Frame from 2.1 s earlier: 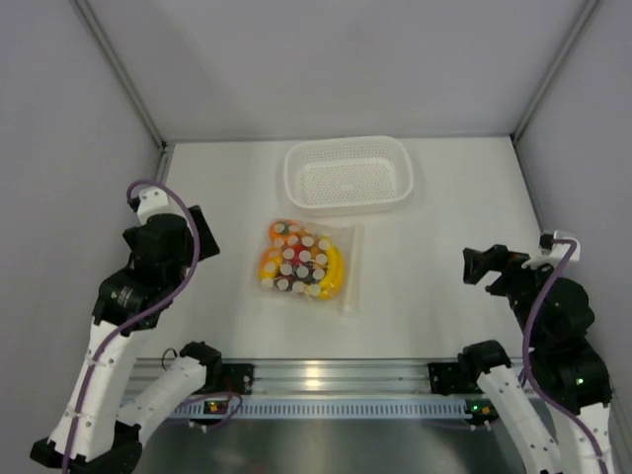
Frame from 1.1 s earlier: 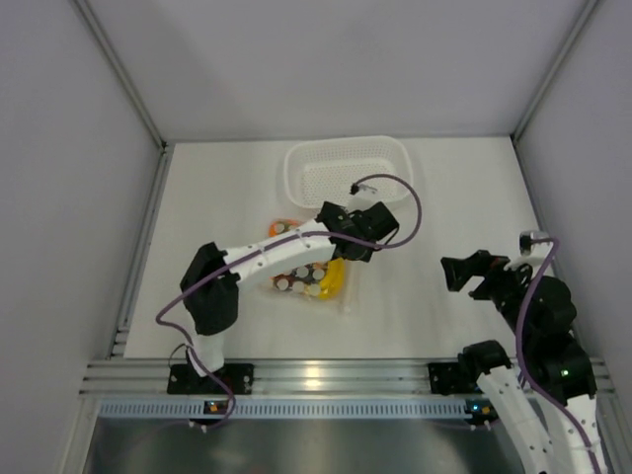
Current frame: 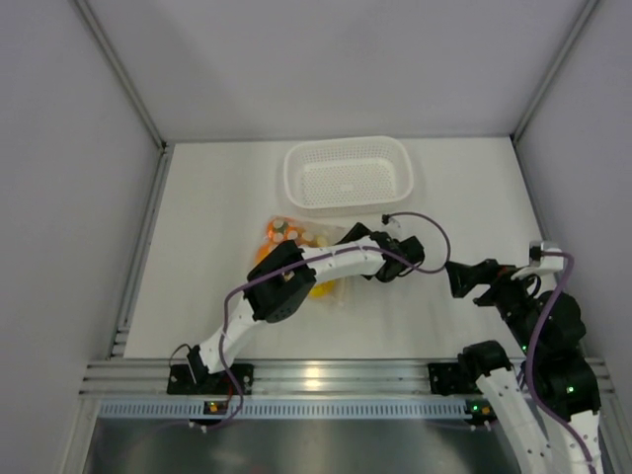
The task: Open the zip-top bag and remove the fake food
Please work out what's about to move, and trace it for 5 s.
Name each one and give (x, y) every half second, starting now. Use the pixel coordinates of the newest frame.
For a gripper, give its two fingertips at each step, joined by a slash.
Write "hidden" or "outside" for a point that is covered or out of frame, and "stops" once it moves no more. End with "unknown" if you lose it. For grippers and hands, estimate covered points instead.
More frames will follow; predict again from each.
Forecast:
clear polka-dot zip-top bag: (307, 259) (311, 258) (315, 256) (317, 256) (320, 252) (323, 248) (322, 245) (323, 246) (324, 247) (337, 263) (346, 278)
yellow banana bunch: (325, 270) (329, 268) (330, 267) (331, 266) (335, 263) (338, 259) (335, 256) (334, 256) (334, 257) (342, 268) (350, 282)
dark purple fruit: hidden hidden hidden (293, 282) (305, 282) (322, 280) (323, 279) (324, 280) (324, 281) hidden hidden
yellow-orange mango: (266, 257) (273, 252) (284, 240) hidden hidden (308, 270) (309, 269) (310, 270) (311, 270) hidden hidden
robot's left gripper: (332, 249)/(351, 263) (340, 248)/(351, 258) (344, 259)/(344, 259) (337, 240)/(337, 240) (331, 223)/(331, 223) (317, 220)/(317, 220) (312, 219)/(312, 219) (309, 217)/(309, 217) (309, 216)/(309, 216) (301, 219)/(313, 211) (338, 230)/(372, 242)
robot's right gripper: (449, 260)/(482, 262) (448, 261)/(481, 262) (448, 261)/(481, 262) (435, 266)/(466, 262) (398, 273)/(417, 264) (364, 285)/(381, 268) (344, 264)/(358, 251) (347, 272)/(359, 261) (349, 257)/(352, 254) (362, 264)/(363, 263) (371, 277)/(372, 276)

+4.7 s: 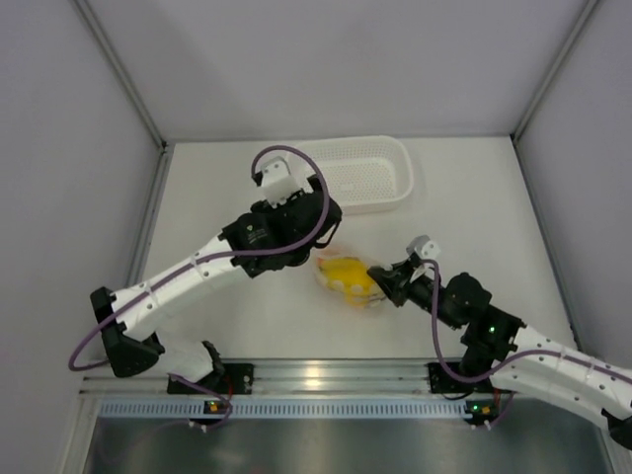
clear polka-dot zip-top bag: (346, 274) (346, 282) (347, 287) (349, 290) (349, 298) (350, 305) (350, 307) (351, 306) (355, 306) (364, 303) (378, 292)
yellow banana bunch: (349, 276) (352, 287) (354, 295) (356, 297) (357, 303) (358, 308) (356, 311) (357, 309) (362, 307) (370, 303) (379, 295)
dark purple fruit: hidden hidden hidden hidden hidden hidden hidden hidden hidden (399, 324) (410, 317)
yellow-orange mango: hidden hidden hidden (361, 314) (365, 321) (368, 328) (363, 331) (365, 331) (369, 331) (375, 326) (385, 320)
robot's left gripper: (291, 220)/(327, 204) (356, 253)/(376, 283) (368, 254)/(376, 287) (373, 280)/(373, 280) (374, 280)/(374, 280) (375, 282)/(375, 282) (378, 266)/(377, 293) (391, 265)/(389, 289) (392, 276)/(392, 283) (386, 272)/(386, 274) (343, 249)/(343, 251)
robot's right gripper: (368, 269)/(370, 268) (370, 287)/(370, 285) (369, 286)/(370, 284) (370, 286)/(371, 285) (374, 293)/(381, 279) (379, 283)/(379, 283) (374, 283)/(374, 283) (374, 285)/(374, 285) (377, 283)/(377, 283) (389, 277)/(389, 277) (410, 271)/(410, 271)

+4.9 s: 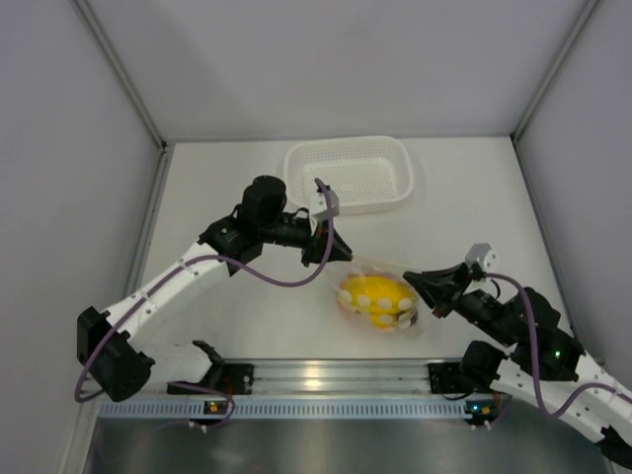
clear polka-dot zip-top bag: (377, 293) (381, 288) (384, 290) (383, 301) (382, 306) (382, 307) (381, 307) (342, 268) (311, 252) (308, 275) (321, 275)
yellow banana bunch: (377, 296) (384, 292) (389, 296) (389, 309) (387, 312) (387, 312) (386, 312) (344, 275) (316, 261) (323, 285) (333, 282)
dark purple fruit: (409, 318) (415, 314) (421, 320) (422, 330) (421, 331) (421, 330) (421, 330) (362, 271) (317, 240) (317, 263) (328, 261)
yellow-orange mango: (384, 321) (391, 317) (395, 322) (397, 333) (395, 336) (395, 335) (395, 335) hidden hidden (309, 277) hidden
robot's left gripper: (351, 254)/(351, 256) (327, 241)/(327, 243) (321, 241)/(321, 243) (331, 242)/(332, 259) (351, 241)/(352, 273) (352, 240)/(355, 270) (358, 265)/(358, 269) (347, 237)/(347, 237) (300, 220)/(300, 220) (299, 247)/(299, 247) (322, 245)/(322, 245)
robot's right gripper: (405, 272)/(405, 272) (420, 271)/(420, 271) (421, 273)/(421, 273) (400, 286)/(400, 286) (394, 291)/(394, 291) (394, 293)/(394, 293) (396, 289)/(396, 289) (393, 268)/(404, 259) (378, 249)/(402, 243) (348, 263)/(363, 258) (342, 278)/(354, 276)

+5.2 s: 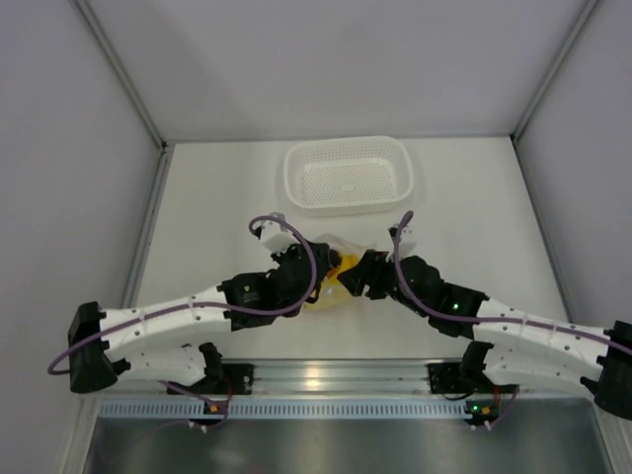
clear polka-dot zip-top bag: (326, 274) (328, 276) (329, 278) (331, 280) (332, 281) (333, 281) (337, 284) (343, 290) (347, 294) (348, 293) (337, 284)
yellow banana bunch: (336, 279) (340, 280) (344, 282) (348, 282) (350, 284) (352, 285) (359, 284) (368, 280) (376, 275) (378, 257) (386, 178)
tan ginger root: hidden hidden hidden hidden hidden hidden hidden hidden (347, 315) (351, 309) (339, 305)
round orange fruit: hidden hidden hidden (307, 278) (306, 278) (306, 278) (308, 287) (313, 313) (316, 327) (315, 329) (312, 323)
red apple: hidden hidden hidden hidden hidden hidden hidden hidden (334, 304) (331, 300) (315, 295)
dark purple fruit: (332, 259) hidden hidden hidden hidden hidden hidden hidden hidden hidden (346, 272)
robot's left gripper: (326, 245)/(326, 245) (334, 256)/(334, 256) (349, 268)/(349, 268) (352, 269)/(352, 269) (352, 270)/(352, 270) (347, 271)/(347, 271) (346, 251)/(346, 251) (338, 245)/(338, 245) (348, 254)/(348, 254) (346, 258)/(346, 258) (310, 250)/(310, 250)
robot's right gripper: (339, 275)/(357, 274) (348, 265)/(368, 268) (345, 272)/(365, 275) (354, 273)/(372, 275) (347, 279)/(364, 282) (351, 279)/(363, 280) (361, 274)/(374, 274) (374, 268)/(387, 268) (381, 258)/(394, 256) (384, 237)/(397, 234) (395, 154)/(411, 154)

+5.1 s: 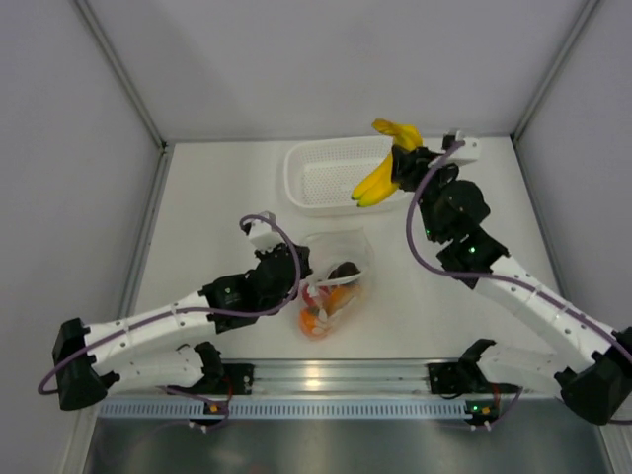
clear polka-dot zip-top bag: (335, 282) (307, 275) (307, 277) (323, 273) (332, 269) (334, 269) (334, 273) (337, 281) (338, 288) (331, 288) (329, 288)
yellow banana bunch: (387, 166) (368, 164) (373, 174) (381, 179) stops
tan ginger root: (337, 304) (304, 297) (304, 301) (316, 297) (328, 290) (337, 290) (344, 294) (351, 296) (357, 297) (351, 298) (348, 299)
round orange fruit: (312, 322) (274, 306) (272, 306) (284, 300) (296, 297) (304, 296) (309, 296) (308, 297) (305, 297) (300, 295) (298, 295)
red apple: (312, 294) (287, 283) (290, 281) (306, 278) (315, 272) (320, 272) (323, 276) hidden hidden hidden hidden
dark purple fruit: (346, 272) (301, 261) (307, 266) (323, 263) (332, 259) (336, 257) (339, 258) stops
yellow-orange mango: (339, 293) (312, 281) (315, 286) (331, 285) (339, 279) (343, 277) (345, 278) hidden hidden (330, 278) (328, 278)
robot's left gripper: (306, 249)/(306, 249) (287, 246)/(287, 246) (292, 250)/(292, 250) (310, 244)/(310, 244) (318, 235)/(318, 235) (328, 238)/(328, 238) (341, 254)/(341, 254) (355, 288)/(355, 288) (358, 296)/(358, 296) (353, 296)/(353, 296) (347, 300)/(347, 300)
robot's right gripper: (397, 146)/(413, 147) (374, 149)/(388, 149) (373, 160)/(392, 158) (374, 157)/(399, 154) (374, 189)/(389, 187) (356, 252)/(366, 249) (352, 271)/(364, 270) (369, 294)/(381, 297) (361, 308)/(370, 311) (347, 314)/(359, 318) (336, 324)/(346, 327)

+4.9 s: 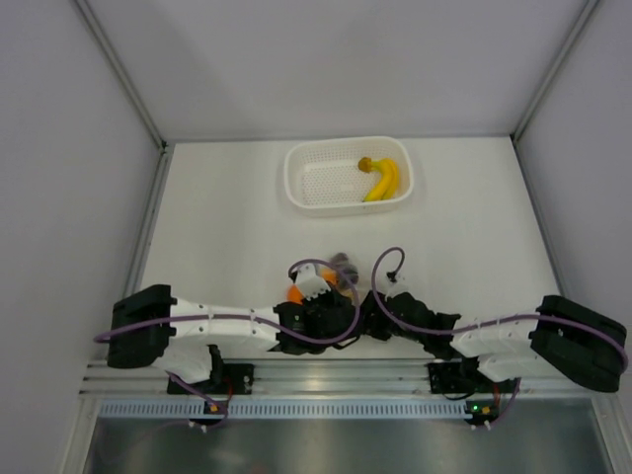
clear polka-dot zip-top bag: (330, 288) (333, 288) (345, 287) (356, 285) (357, 280) (353, 275) (345, 272) (325, 272) (310, 278) stops
tan ginger root: (349, 299) (349, 298) (355, 296) (362, 290) (365, 276) (372, 271) (386, 242) (379, 183) (349, 164) (339, 158) (338, 166)
round orange fruit: (298, 295) (297, 294) hidden hidden hidden hidden (327, 295) (308, 302) (290, 308) stops
red apple: hidden hidden (332, 275) (338, 270) (344, 266) (348, 264) (343, 262) (320, 267) (302, 273) stops
dark purple fruit: (340, 263) (340, 260) (344, 258) (359, 258) hidden hidden hidden (343, 264) (326, 268) stops
yellow-orange mango: (329, 278) (331, 276) (345, 274) hidden hidden hidden hidden (339, 277) (323, 282) stops
robot's left gripper: (348, 300)/(348, 300) (343, 301)/(343, 301) (332, 290)/(332, 290) (336, 280)/(336, 280) (342, 261)/(342, 261) (340, 253)/(340, 253) (322, 244)/(322, 244) (289, 252)/(289, 252) (277, 254)/(277, 254) (280, 257)/(280, 257) (279, 259)/(279, 259)
robot's right gripper: (342, 322)/(354, 326) (334, 324)/(338, 326) (346, 312)/(351, 312) (367, 302)/(374, 301) (373, 284)/(380, 281) (377, 281)/(385, 278) (409, 269)/(416, 266) (391, 182)/(400, 181) (346, 169)/(353, 168) (340, 164)/(346, 165) (338, 168)/(344, 169)

